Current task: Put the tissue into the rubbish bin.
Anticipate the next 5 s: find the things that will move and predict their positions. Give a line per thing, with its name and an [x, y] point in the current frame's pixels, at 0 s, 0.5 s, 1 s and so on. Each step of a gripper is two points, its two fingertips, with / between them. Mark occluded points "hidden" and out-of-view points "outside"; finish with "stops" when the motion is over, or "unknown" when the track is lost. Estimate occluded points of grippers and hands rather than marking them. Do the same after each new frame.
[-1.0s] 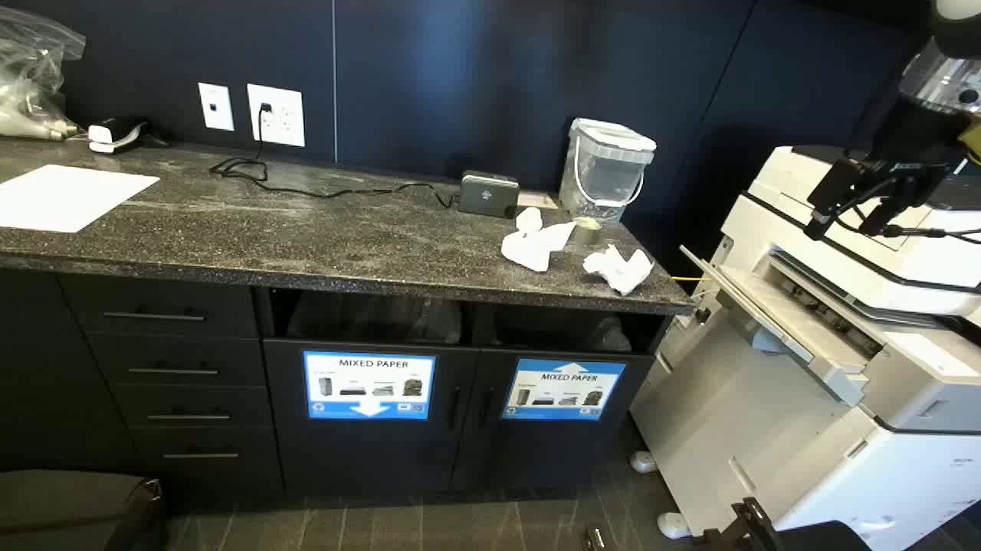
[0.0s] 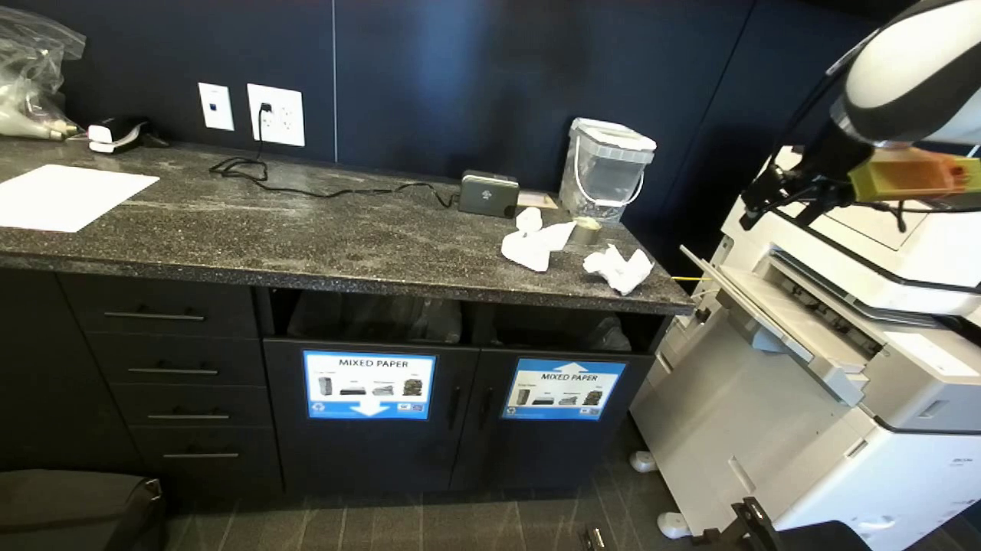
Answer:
crumpled white tissue: [618, 269] [618, 269] [618, 269] [618, 271] [620, 270] [623, 269] [625, 268] [629, 271] [617, 272] [603, 278] [613, 306]
gripper: [798, 225]/[746, 228] [720, 243]/[672, 242] [691, 243]/[648, 238] [653, 264]/[614, 258] [652, 270]/[614, 263] [655, 274]/[617, 267] [657, 276]/[618, 270] [646, 277]/[628, 274] [629, 276]/[621, 275] [612, 283]/[605, 283] [623, 309]/[616, 310]

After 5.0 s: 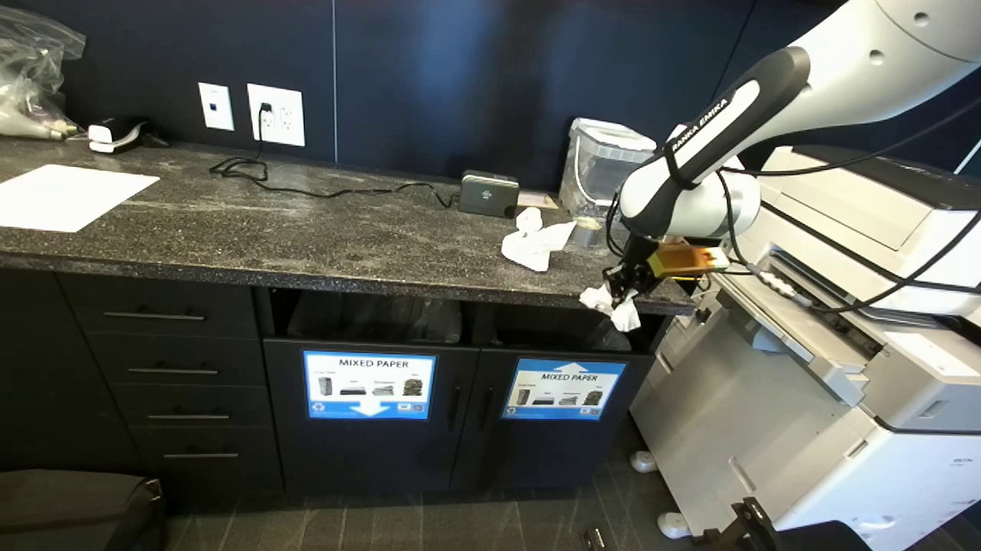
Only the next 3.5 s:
crumpled white tissue: [613, 306] [626, 351] [619, 389] [593, 397] [578, 391] [574, 382] [563, 367] [556, 357]
gripper: [623, 309]/[616, 310] [637, 351]/[630, 353] [632, 392]/[624, 394] [601, 401]/[593, 403] [588, 396]/[581, 397] [588, 381]/[581, 383] [571, 377]/[565, 378] [564, 356]/[558, 356]

